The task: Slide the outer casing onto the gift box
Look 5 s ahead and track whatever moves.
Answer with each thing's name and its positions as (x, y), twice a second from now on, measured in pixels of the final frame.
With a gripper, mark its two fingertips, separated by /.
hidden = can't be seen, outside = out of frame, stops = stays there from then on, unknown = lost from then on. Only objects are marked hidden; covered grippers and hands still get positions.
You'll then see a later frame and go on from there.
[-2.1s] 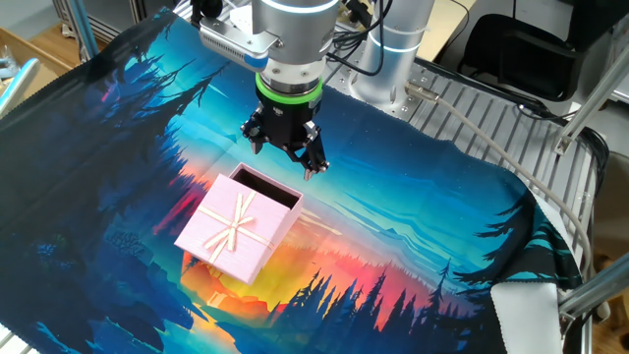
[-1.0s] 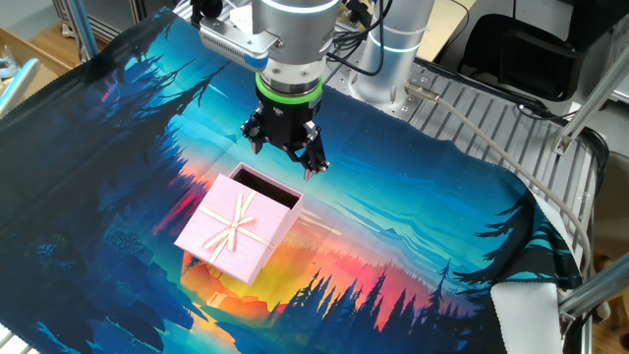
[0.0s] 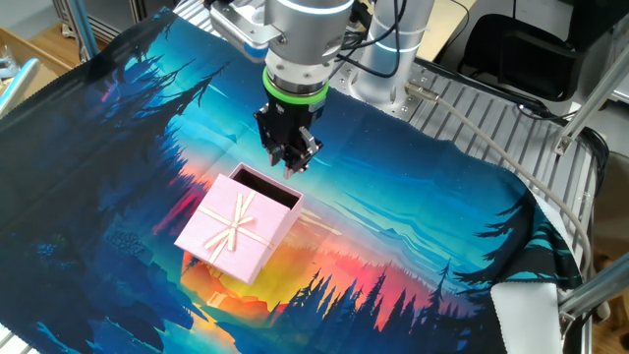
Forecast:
gripper: (290, 173)/(276, 161) (283, 167)/(283, 167) (283, 168)/(283, 168) (283, 168)/(283, 168) (283, 168)/(283, 168) (280, 170)/(280, 170) (270, 181)/(270, 181) (252, 196)/(252, 196) (238, 207)/(238, 207) (232, 217)/(232, 217) (234, 215)/(234, 215)

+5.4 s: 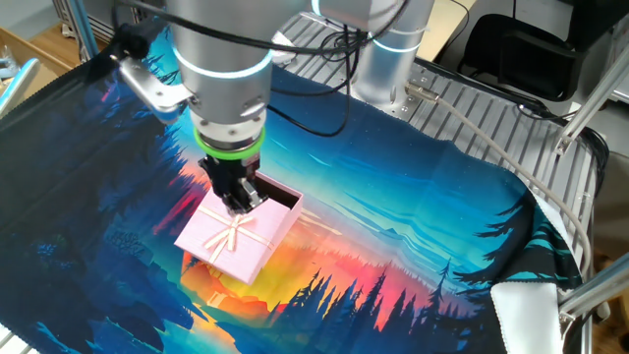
gripper: (234, 211)/(234, 211) (234, 211)/(234, 211) (234, 210)/(234, 210) (228, 214)/(228, 214) (199, 232)/(199, 232) (191, 253)/(191, 253) (190, 273)/(190, 273) (184, 287)/(184, 287) (184, 287)/(184, 287) (194, 282)/(194, 282) (197, 282)/(197, 282)

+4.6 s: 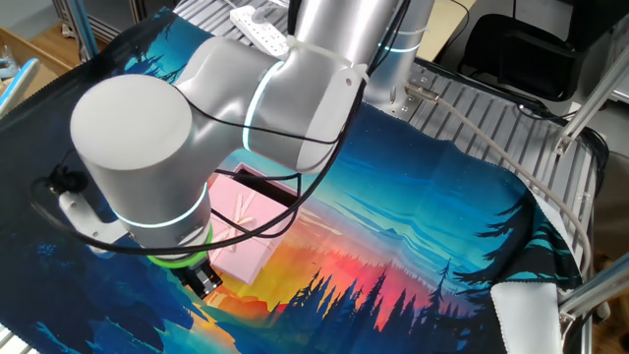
pink gift box lid with ribbon bow: (234, 228) (234, 228) (234, 228) (234, 228) (235, 227) (236, 226) (238, 223) (240, 219) (242, 215) (246, 210) (249, 206)
gripper: (197, 282)/(197, 282) (197, 283)/(197, 283) (198, 284)/(198, 284) (203, 281)/(203, 281) (205, 278)/(205, 278) (210, 272)/(210, 272) (210, 269)/(210, 269) (214, 261)/(214, 261) (218, 254)/(218, 254) (220, 245)/(220, 245) (220, 240)/(220, 240)

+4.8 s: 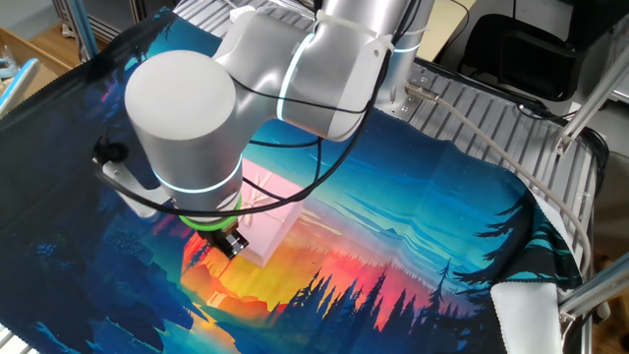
gripper: (221, 243)/(221, 243) (220, 237)/(220, 237) (221, 236)/(221, 236) (220, 233)/(220, 233) (224, 224)/(224, 224) (243, 200)/(243, 200) (254, 191)/(254, 191) (268, 177)/(268, 177) (267, 182)/(267, 182) (263, 189)/(263, 189) (255, 199)/(255, 199)

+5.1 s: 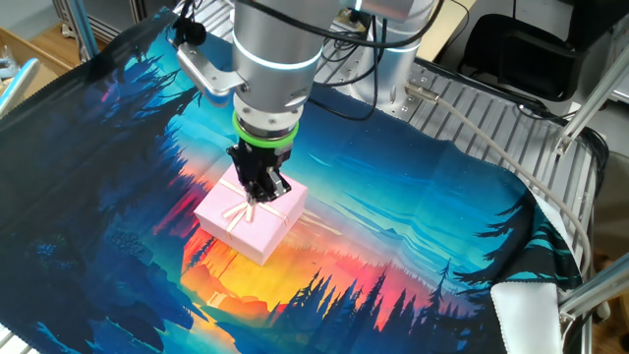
gripper: (254, 201)/(254, 201) (255, 199)/(255, 199) (255, 199)/(255, 199) (264, 193)/(264, 193) (275, 187)/(275, 187) (281, 182)/(281, 182) (285, 179)/(285, 179) (284, 182)/(284, 182) (283, 188)/(283, 188) (286, 177)/(286, 177) (284, 164)/(284, 164)

